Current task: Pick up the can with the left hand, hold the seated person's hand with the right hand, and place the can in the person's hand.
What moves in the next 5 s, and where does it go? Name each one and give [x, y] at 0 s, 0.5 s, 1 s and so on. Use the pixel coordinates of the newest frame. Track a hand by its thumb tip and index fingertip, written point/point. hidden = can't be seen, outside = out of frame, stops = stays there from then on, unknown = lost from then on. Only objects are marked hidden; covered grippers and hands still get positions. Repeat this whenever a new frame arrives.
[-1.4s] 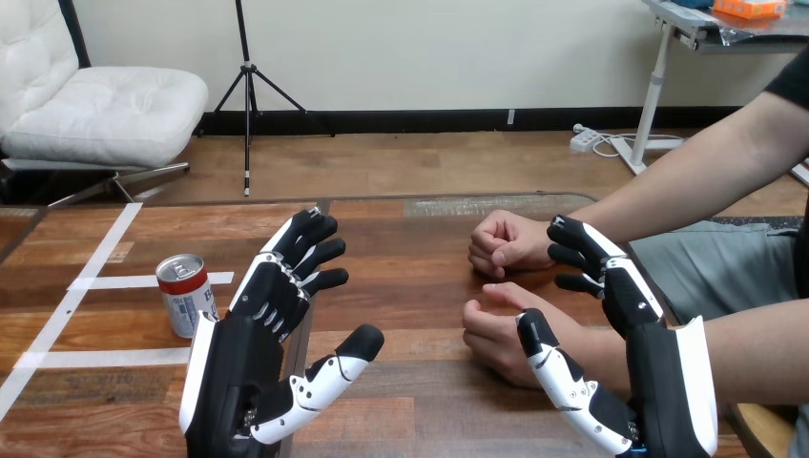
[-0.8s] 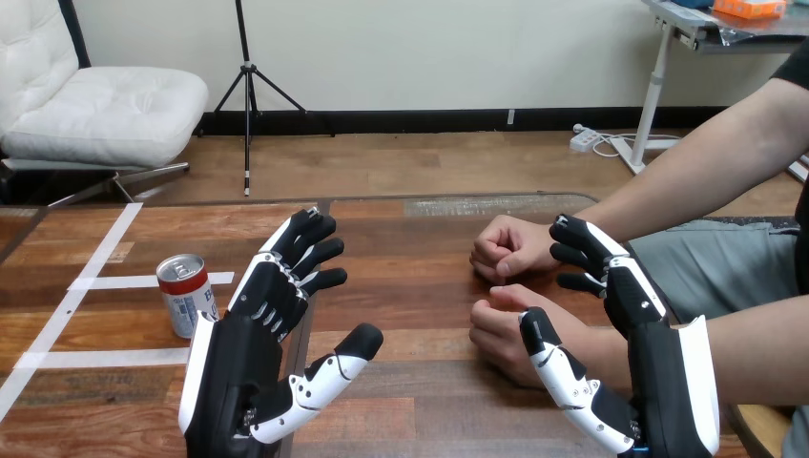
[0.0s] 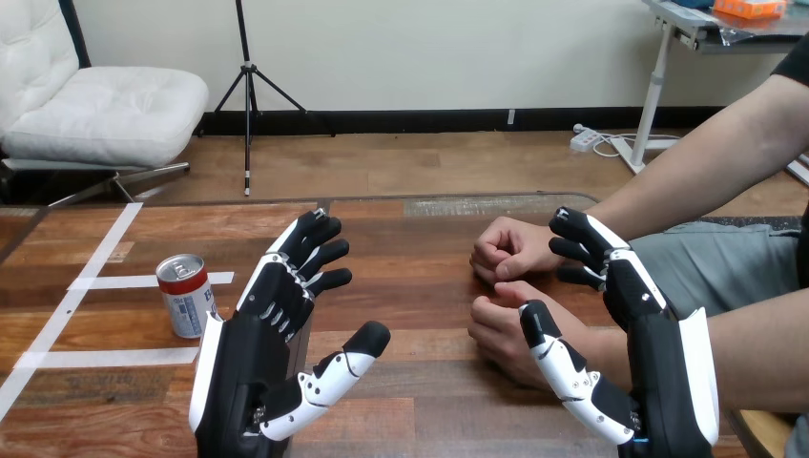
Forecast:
left robot hand: [382, 328]/[326, 214] [365, 321]/[298, 207] [349, 315]/[271, 200] [310, 297]/[209, 183] [266, 277]/[145, 170] [258, 273]/[133, 171] [254, 268]/[132, 168] [255, 265]/[132, 166] [244, 260]/[128, 171] [234, 250]/[125, 173] [233, 251]/[131, 181]
right robot hand: [530, 305]/[556, 213] [528, 304]/[555, 212] [527, 304]/[553, 212] [525, 304]/[551, 211] [522, 304]/[548, 212] [521, 305]/[545, 213] [519, 306]/[544, 214] [517, 306]/[543, 214] [516, 307]/[540, 215] [513, 308]/[537, 217] [510, 310]/[534, 218]
person's left hand (nearer): [497, 287]/[480, 305] [493, 291]/[481, 308] [489, 295]/[482, 311] [489, 297]/[486, 312] [494, 296]/[491, 310] [498, 296]/[495, 310] stops

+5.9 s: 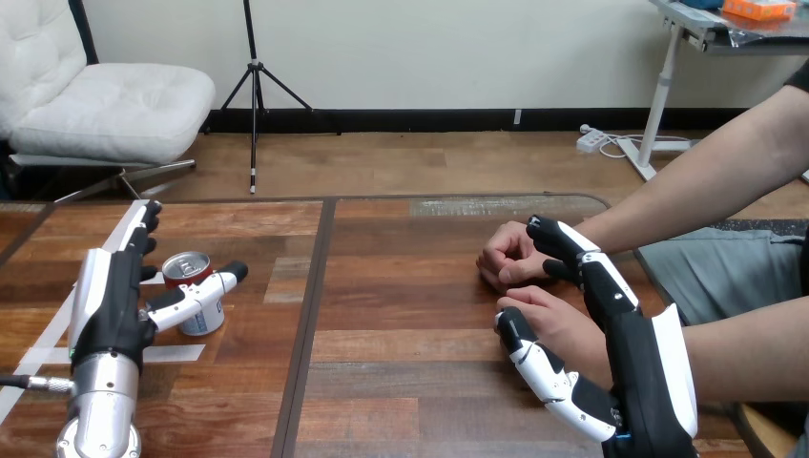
red and white drink can: [193, 294] [200, 293] [209, 291] [210, 291] stops
left robot hand: [241, 267]/[152, 202] [250, 270]/[165, 205] [259, 275]/[180, 209] [265, 286]/[190, 220] [264, 291]/[188, 226] [263, 289]/[184, 224] [257, 288]/[179, 223] [250, 290]/[175, 224] [258, 297]/[189, 233] [267, 304]/[204, 242] [271, 298]/[209, 237]

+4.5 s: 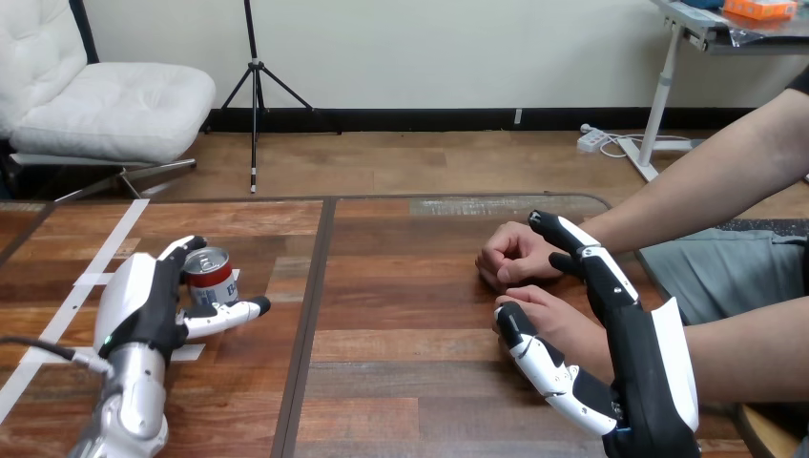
red and white drink can: [212, 288] [214, 288] [216, 287] [218, 289] [228, 299] [238, 309] stops
left robot hand: [267, 304]/[204, 242] [271, 298]/[209, 237] [274, 293]/[214, 233] [273, 288]/[215, 231] [270, 284]/[221, 239] [268, 280]/[226, 247] [268, 280]/[226, 247] [268, 281]/[227, 247] [269, 282]/[229, 247] [271, 283]/[232, 247] [280, 290]/[237, 248]

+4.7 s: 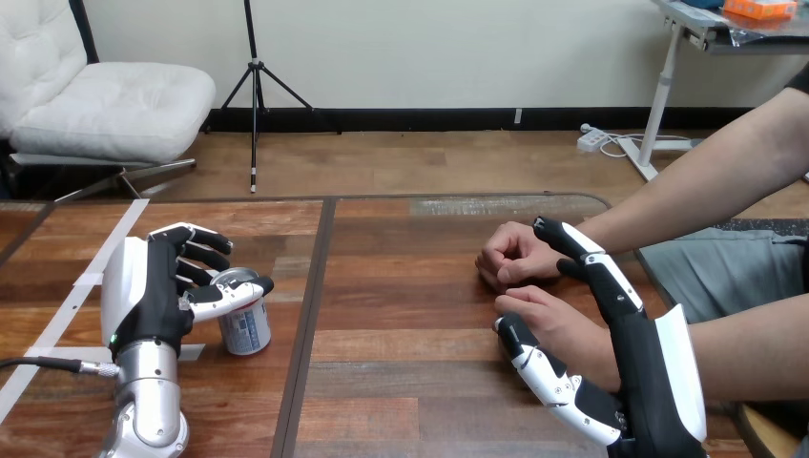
left robot hand: [272, 283]/[233, 247] [285, 294]/[239, 248] [298, 305]/[246, 250] [303, 312]/[249, 251] [297, 313]/[247, 251] [291, 314]/[244, 252] [276, 309]/[240, 262] stops

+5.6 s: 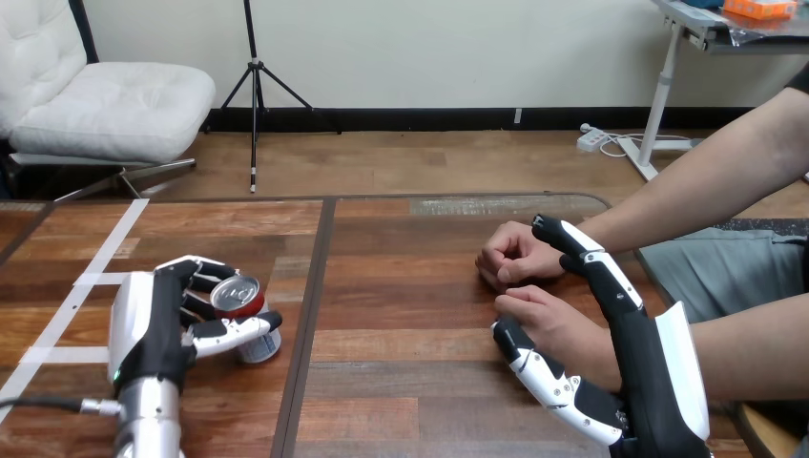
red and white drink can: [247, 319] [250, 310] [261, 293] [276, 276] [290, 282] [304, 288] [317, 293] [325, 296] [332, 299] stops
left robot hand: [279, 318]/[239, 273] [284, 310]/[240, 264] [295, 296]/[249, 247] [308, 281]/[260, 228] [322, 289]/[274, 232] [336, 298]/[287, 237] [349, 306]/[298, 241] [357, 309]/[305, 244] [365, 313]/[312, 247] stops
right robot hand: [501, 323]/[533, 220] [501, 323]/[533, 220] [501, 323]/[534, 221] [502, 324]/[536, 221] [502, 327]/[539, 222] [503, 329]/[541, 223] [506, 335]/[545, 225] [519, 353]/[552, 228] [532, 371]/[560, 232] [578, 398]/[586, 258] [604, 416]/[602, 281]

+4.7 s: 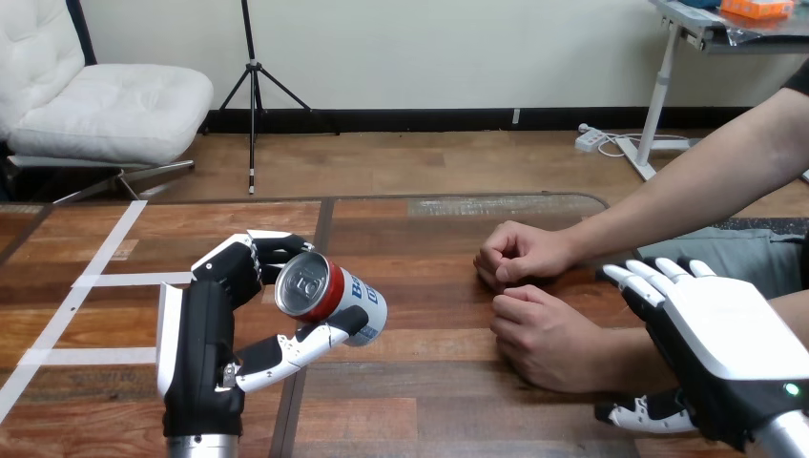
red and white drink can: [331, 299] [331, 300] [331, 300] [330, 299] [328, 299] [323, 298] [316, 296] stops
left robot hand: [364, 314]/[311, 247] [365, 315]/[312, 248] [365, 315]/[312, 248] [364, 314]/[311, 247] [362, 313]/[309, 247] [357, 312]/[304, 246] [349, 310]/[296, 245] stops
right robot hand: [597, 411]/[597, 271] [609, 420]/[605, 287] [624, 420]/[613, 299] [630, 425]/[614, 313] [637, 428]/[612, 324] [647, 424]/[610, 329] [652, 419]/[610, 329] [654, 419]/[612, 329] [656, 425]/[614, 330] [663, 425]/[626, 325] [664, 421]/[633, 320]

